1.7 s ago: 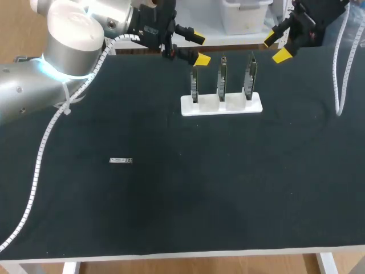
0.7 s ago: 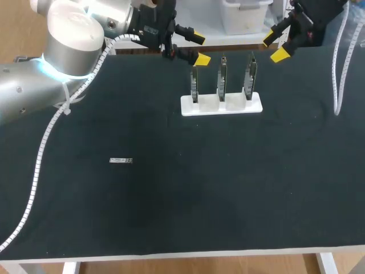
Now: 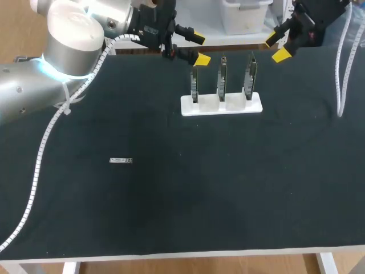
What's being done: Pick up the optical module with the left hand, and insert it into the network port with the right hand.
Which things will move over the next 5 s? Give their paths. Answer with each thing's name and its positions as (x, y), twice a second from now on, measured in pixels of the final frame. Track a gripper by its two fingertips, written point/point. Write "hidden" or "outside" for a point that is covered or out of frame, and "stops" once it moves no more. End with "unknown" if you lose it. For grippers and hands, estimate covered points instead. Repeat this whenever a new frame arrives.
left gripper: (209, 62)/(204, 41) (209, 61)/(204, 39) (209, 60)/(204, 38) (205, 60)/(200, 36) (189, 62)/(185, 36) (164, 77)/(166, 51) (145, 91)/(150, 66) (138, 99)/(142, 72) (132, 106)/(134, 79) (131, 117)/(141, 88) (118, 133)/(129, 106)

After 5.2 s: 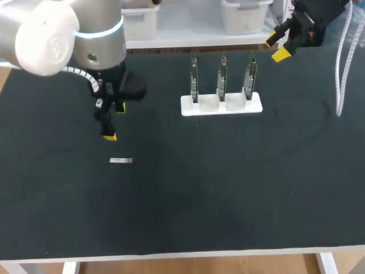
left gripper: (112, 140)/(121, 113) (113, 158)/(121, 130) (111, 167)/(119, 137) (112, 171)/(119, 142) (113, 174)/(118, 145) (114, 174)/(118, 145) (114, 174)/(117, 146) (113, 176)/(116, 148) (112, 178)/(116, 149) (112, 171)/(114, 153) (111, 165)/(111, 157)

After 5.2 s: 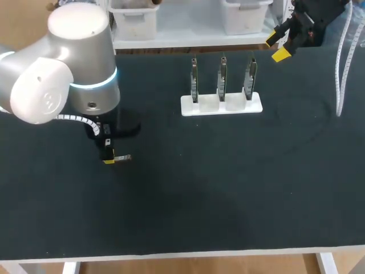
small silver optical module: (120, 158) (123, 139) (128, 106) (147, 54) (172, 21) (201, 18) (220, 21) (220, 20) (218, 17) (227, 26) (234, 30)
left gripper: (110, 163)/(110, 157) (114, 145)/(114, 138) (120, 114)/(121, 107) (140, 64)/(142, 58) (166, 30)/(168, 25) (196, 29)/(198, 23) (215, 31)/(217, 25) (214, 30)/(216, 25) (213, 28)/(215, 22) (223, 37)/(224, 31) (231, 40)/(232, 34)

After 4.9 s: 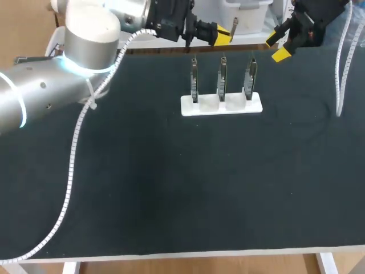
small silver optical module: (233, 30) (239, 29) (244, 29) (247, 29) (252, 27) (256, 30) (257, 33) stops
left gripper: (230, 41)/(230, 34) (236, 40)/(236, 34) (242, 40)/(241, 34) (246, 39)/(245, 33) (250, 37)/(249, 32) (254, 41)/(254, 35) (255, 44)/(255, 38) stops

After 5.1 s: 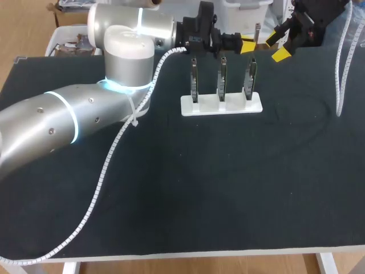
right gripper: (274, 59)/(267, 45) (274, 59)/(267, 45) (273, 55)/(267, 40) (270, 46)/(265, 29) (266, 41)/(259, 23) (262, 40)/(255, 21) (260, 38)/(253, 19) (260, 37)/(253, 19) (260, 37)/(253, 19) (260, 35)/(254, 22) (258, 32)/(255, 25)

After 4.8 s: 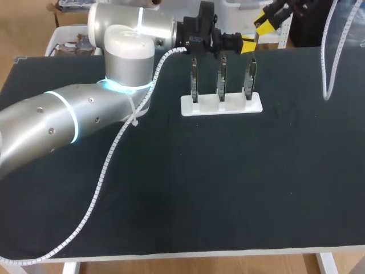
left gripper: (255, 46)/(254, 40) (255, 46)/(255, 40) (257, 52)/(252, 38) (256, 53)/(250, 35) (251, 52)/(245, 33) (246, 52)/(240, 32) (240, 55)/(234, 35) (239, 57)/(232, 37) (239, 58)/(232, 39) stops

